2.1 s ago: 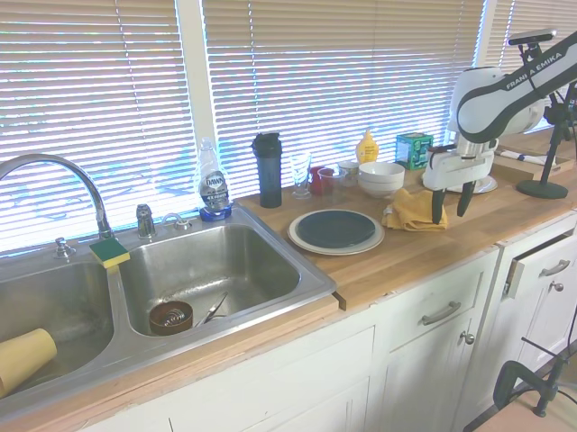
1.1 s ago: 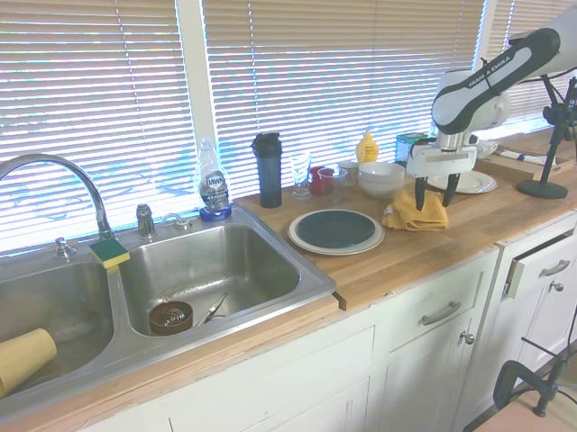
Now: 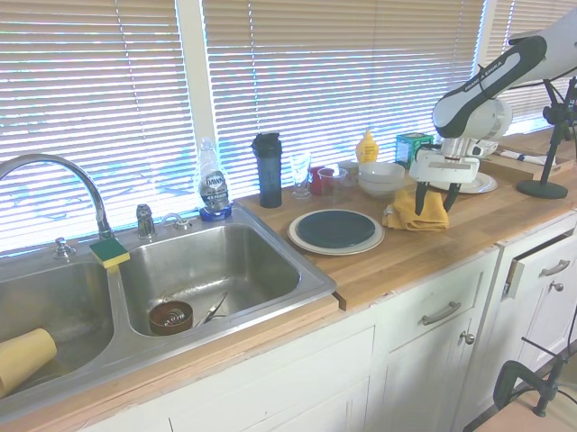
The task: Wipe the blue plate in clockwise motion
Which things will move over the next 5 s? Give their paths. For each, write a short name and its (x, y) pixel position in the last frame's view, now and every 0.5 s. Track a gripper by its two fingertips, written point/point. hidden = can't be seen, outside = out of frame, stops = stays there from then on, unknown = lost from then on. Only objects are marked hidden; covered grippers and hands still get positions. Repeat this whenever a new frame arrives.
yellow cloth: (416, 212) (415, 212) (414, 212) (414, 211) (413, 210) (409, 200) (396, 169) (363, 175) (354, 194) (353, 214) (349, 220)
robot gripper: (418, 215)/(445, 212) (417, 218)/(443, 211) (416, 220)/(441, 210) (417, 222)/(437, 209) (419, 221)/(432, 206) (412, 206)/(424, 192) (396, 166)/(408, 151) (364, 171)/(375, 156) (357, 191)/(366, 175) (355, 216)/(363, 199) (348, 226)/(355, 209)

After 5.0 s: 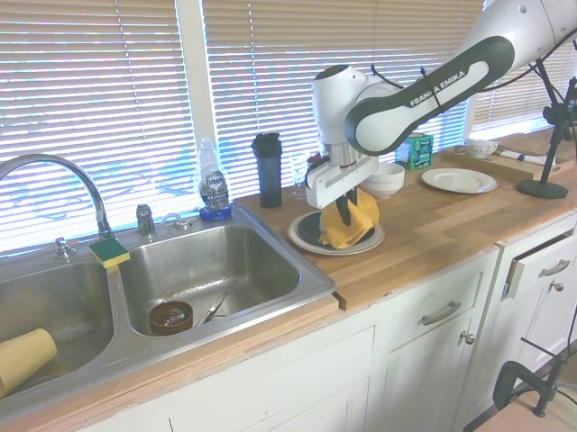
yellow cloth: (349, 220) (329, 216) (327, 210) (341, 214) (354, 220) (350, 224) (346, 223) (341, 217) (336, 211) (340, 210) (351, 215)
robot gripper: (348, 226)/(355, 209) (325, 221)/(334, 205) (331, 209)/(340, 195) (348, 215)/(357, 200) (362, 224)/(370, 207) (353, 230)/(361, 213) (347, 231)/(354, 214) (345, 223)/(352, 207) (343, 215)/(351, 201) (349, 213)/(356, 199) (360, 220)/(368, 204)

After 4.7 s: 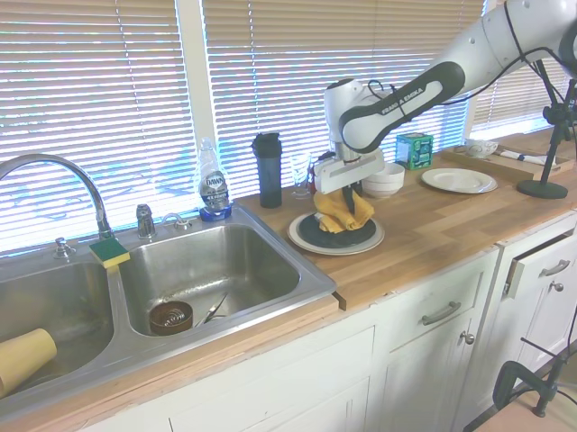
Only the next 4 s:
yellow cloth: (343, 211) (356, 219) (349, 224) (336, 226) (347, 203) (379, 179) (401, 185) (416, 191) (407, 200)
robot gripper: (352, 214)/(361, 200) (364, 224)/(372, 207) (351, 235)/(359, 218) (335, 236)/(343, 219) (352, 201)/(362, 185) (382, 175)/(394, 160) (402, 182)/(414, 167) (416, 190)/(427, 176) (402, 205)/(412, 190)

